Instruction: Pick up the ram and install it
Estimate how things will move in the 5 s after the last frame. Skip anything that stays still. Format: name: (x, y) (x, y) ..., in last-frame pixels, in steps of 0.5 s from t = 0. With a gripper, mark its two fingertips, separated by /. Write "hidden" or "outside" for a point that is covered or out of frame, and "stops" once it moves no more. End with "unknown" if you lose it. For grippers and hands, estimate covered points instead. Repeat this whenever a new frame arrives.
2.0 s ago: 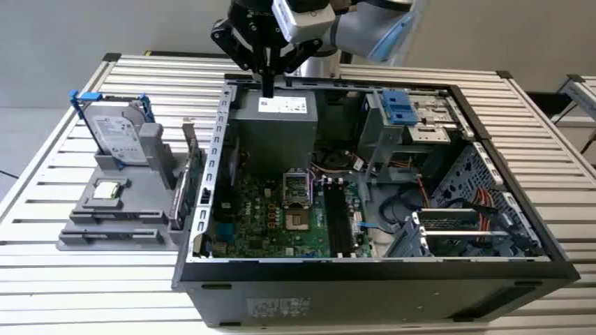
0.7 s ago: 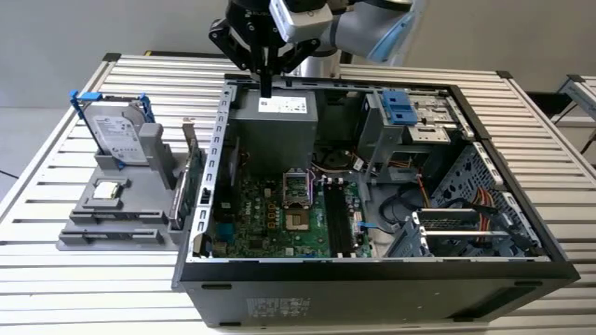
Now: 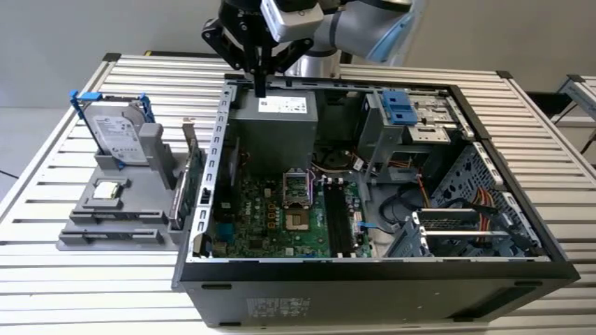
gripper: (261, 93)/(261, 93) (257, 93)/(257, 93) (252, 93)/(252, 93) (246, 93)/(246, 93) (240, 93)/(240, 93) (233, 92)/(233, 92) (227, 92)/(227, 92) (221, 92)/(221, 92) (214, 92)/(214, 92) (207, 92)/(207, 92) (200, 92)/(200, 92)

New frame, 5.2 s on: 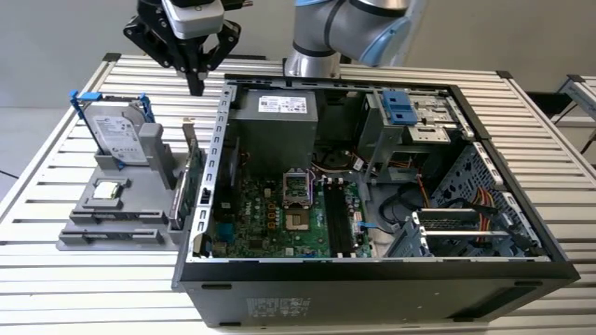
gripper: (198, 91)/(198, 91) (193, 91)/(193, 91) (189, 91)/(189, 91) (183, 91)/(183, 91) (176, 91)/(176, 91) (171, 91)/(171, 91) (166, 91)/(166, 91) (160, 91)/(160, 91) (154, 90)/(154, 90) (148, 90)/(148, 90) (143, 90)/(143, 90)

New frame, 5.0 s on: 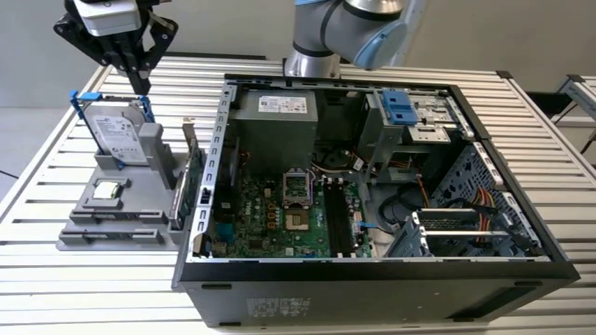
gripper: (143, 90)/(143, 90) (138, 90)/(138, 90) (133, 90)/(133, 90) (128, 90)/(128, 90) (123, 89)/(123, 89) (119, 89)/(119, 89) (114, 89)/(114, 89) (110, 89)/(110, 89) (106, 89)/(106, 89) (102, 89)/(102, 89) (99, 89)/(99, 89)

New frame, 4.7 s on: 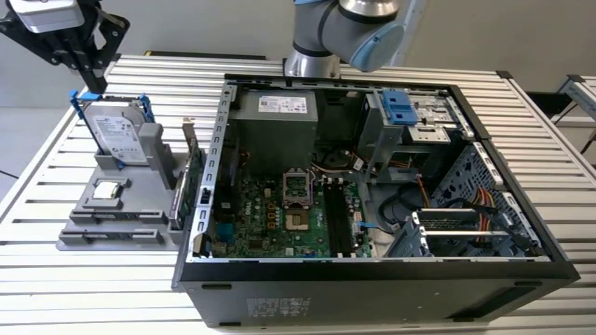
gripper: (100, 89)/(100, 89) (98, 89)/(98, 89) (94, 88)/(94, 88) (90, 88)/(90, 88) (86, 88)/(86, 88) stops

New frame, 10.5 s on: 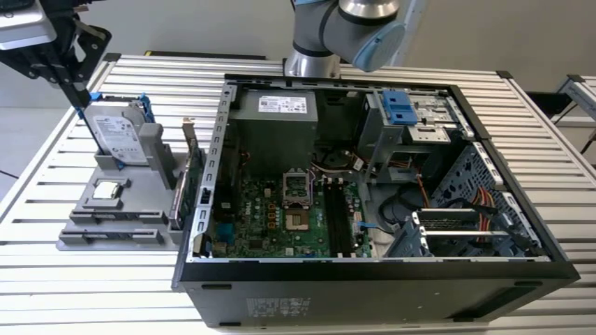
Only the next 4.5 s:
gripper: (83, 102)/(83, 102) (84, 103)/(84, 103) (84, 104)/(84, 104) (84, 107)/(84, 107) (83, 109)/(83, 109) (81, 112)/(81, 112) (78, 117)/(78, 117) (75, 121)/(75, 121) (71, 125)/(71, 125) (68, 129)/(68, 129)

